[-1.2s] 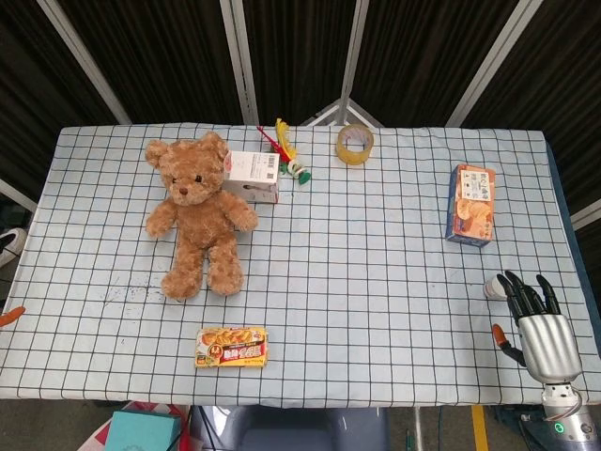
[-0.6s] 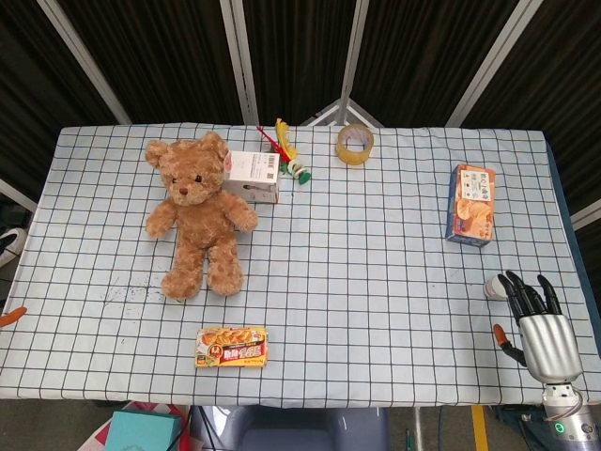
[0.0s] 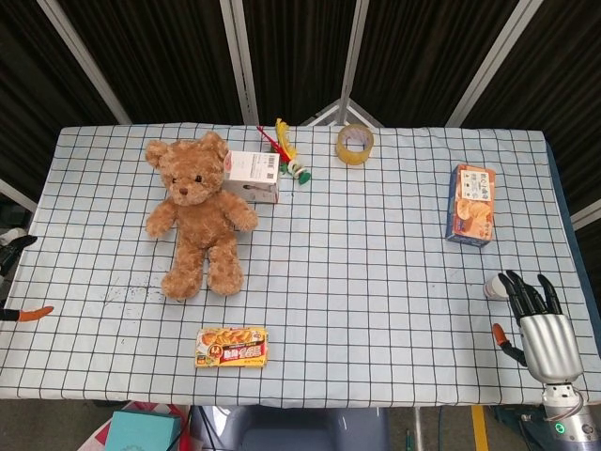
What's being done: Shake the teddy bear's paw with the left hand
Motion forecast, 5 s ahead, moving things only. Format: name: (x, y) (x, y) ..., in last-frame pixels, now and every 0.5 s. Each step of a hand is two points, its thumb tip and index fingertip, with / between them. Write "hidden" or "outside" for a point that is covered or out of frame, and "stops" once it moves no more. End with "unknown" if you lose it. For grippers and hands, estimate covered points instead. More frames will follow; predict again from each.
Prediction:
left robot hand: (53, 308)/(37, 238) (103, 265)/(85, 223) (161, 239)/(151, 211) (172, 234)/(162, 206) (166, 222)/(162, 204) (154, 217)/(153, 207) (152, 216)/(150, 208) (152, 221)/(149, 213) (156, 223)/(154, 214) (163, 221)/(158, 210) (165, 231)/(152, 207)
right robot hand: (495, 324)/(500, 274) (497, 320)/(503, 269) (502, 318)/(511, 268) (507, 317)/(518, 267) stops

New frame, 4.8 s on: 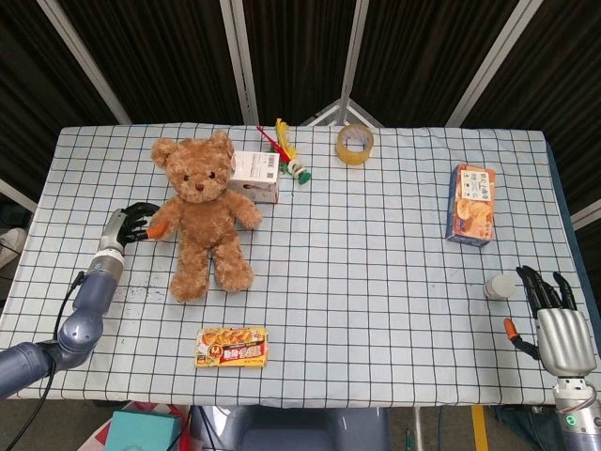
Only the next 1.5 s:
left robot hand: (167, 224)/(161, 209) (161, 242)/(138, 205) (96, 260)/(69, 206) outside

